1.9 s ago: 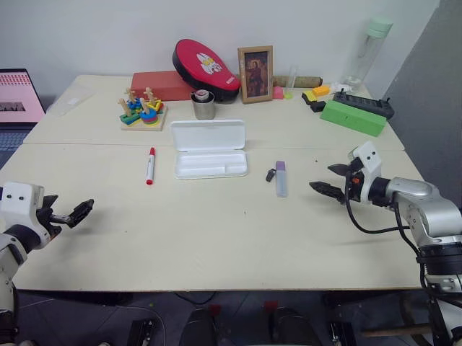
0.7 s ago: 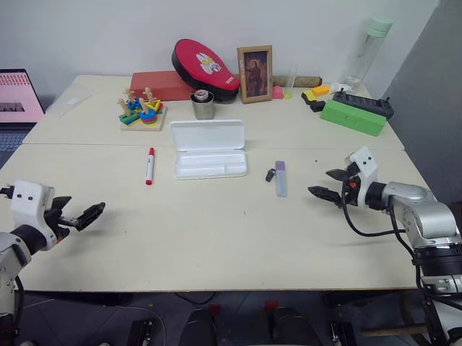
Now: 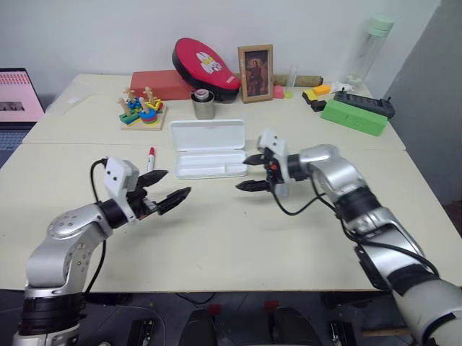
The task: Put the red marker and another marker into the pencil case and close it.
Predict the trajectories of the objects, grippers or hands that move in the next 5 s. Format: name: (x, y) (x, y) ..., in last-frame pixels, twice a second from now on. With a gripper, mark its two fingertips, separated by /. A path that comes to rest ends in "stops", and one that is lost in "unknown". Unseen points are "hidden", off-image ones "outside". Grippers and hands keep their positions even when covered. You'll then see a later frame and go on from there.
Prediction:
white plastic pencil case: (209, 149) (207, 149) (204, 148) (203, 148) (204, 149) (214, 145) (214, 147) (201, 183) (202, 195) (203, 198) (206, 201)
left gripper: (168, 172)/(191, 187) (186, 167)/(209, 184) (192, 166)/(215, 182) (193, 166)/(216, 182) (193, 163)/(217, 179) (194, 161)/(218, 176) (184, 164)/(208, 179) (149, 189)/(175, 205) (143, 195)/(168, 214) (147, 190)/(172, 210) (142, 179)/(167, 196)
right gripper: (243, 162)/(235, 187) (234, 171)/(225, 195) (229, 163)/(218, 183) (228, 169)/(219, 189) (228, 174)/(224, 186) (226, 170)/(225, 176) (227, 172)/(226, 177) (229, 202)/(227, 207) (232, 216)/(230, 221) (229, 221)/(228, 227) (226, 207)/(226, 226)

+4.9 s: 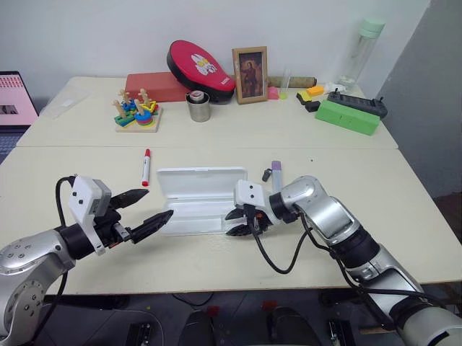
red-capped white marker: (150, 166) (150, 166) (150, 166) (150, 166) (146, 166) (182, 187) (219, 208) (206, 209) (206, 210) (207, 208) (205, 212)
left gripper: (149, 190)/(173, 210) (112, 135)/(144, 140) (127, 155)/(152, 157) (139, 172)/(157, 172) (144, 169)/(149, 171) (179, 187)/(182, 193) (214, 205)/(215, 215) (198, 205)/(199, 214) (199, 207)/(199, 215) (199, 195)/(201, 225) (223, 191)/(236, 223)
right gripper: (224, 218)/(226, 234) (230, 163)/(224, 197) (229, 138)/(218, 170) (227, 120)/(212, 151) (230, 121)/(214, 153) (250, 132)/(238, 166) (270, 143)/(262, 179) (274, 153)/(264, 186) (269, 157)/(261, 190) (269, 156)/(259, 190) (285, 157)/(266, 175)

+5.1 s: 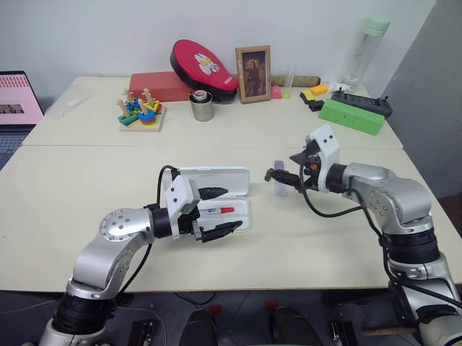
translucent marker with purple cap: (281, 179) (281, 179) (283, 178) (280, 173) (272, 162) (210, 187) (187, 214) (186, 223) (185, 225) (188, 225) (189, 225)
left gripper: (228, 190)/(243, 222) (226, 172)/(246, 199) (233, 162)/(256, 187) (241, 162)/(264, 187) (221, 175)/(244, 199) (157, 217)/(182, 237) (137, 233)/(163, 253) (140, 229)/(166, 248) (143, 224)/(170, 244) (148, 221)/(174, 241) (164, 206)/(190, 227)
right gripper: (289, 157)/(268, 172) (291, 174)/(271, 184) (291, 183)/(276, 188) (288, 180)/(281, 184) (282, 168)/(276, 174) (228, 186)/(223, 200) (203, 209)/(201, 223) (202, 217)/(200, 230) (201, 219)/(199, 232) (202, 216)/(198, 233) (196, 180)/(190, 215)

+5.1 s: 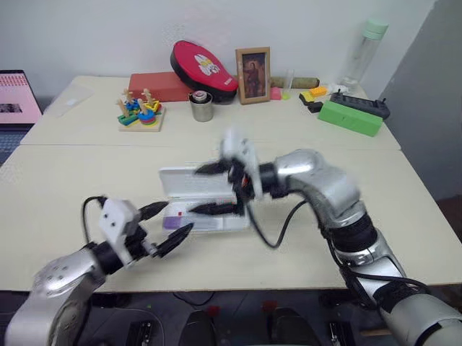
small black cap-like piece: hidden (265, 176) (265, 176) (266, 174) (270, 165) (263, 152) (228, 216) (235, 227) stops
left gripper: (168, 203)/(193, 223) (217, 177)/(240, 197) (217, 180)/(240, 200) (219, 169)/(243, 190) (216, 167)/(242, 187) (187, 199)/(208, 221) (162, 214)/(182, 237) (164, 208)/(185, 231) (165, 190)/(189, 207) (154, 163)/(181, 173) (154, 178)/(179, 192)
right gripper: (194, 172)/(188, 210) (287, 154)/(266, 166) (273, 173)/(253, 180) (271, 174)/(262, 178) (274, 165)/(268, 170) (268, 152)/(264, 157) (230, 212)/(227, 218) (232, 204)/(224, 219) (219, 157)/(209, 184) (226, 148)/(217, 156) (221, 176)/(216, 182)

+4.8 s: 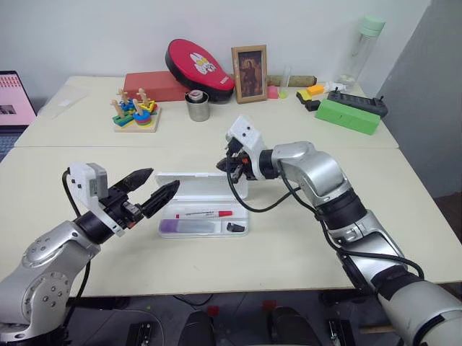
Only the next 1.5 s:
white plastic pencil case: (203, 205) (204, 214) stops
left gripper: (153, 169)/(180, 181) (156, 192)/(178, 208) (148, 190)/(172, 205) (117, 183)/(147, 192)
right gripper: (222, 160)/(216, 167) (220, 201)/(216, 206) (222, 198)/(220, 203) (262, 171)/(253, 179)

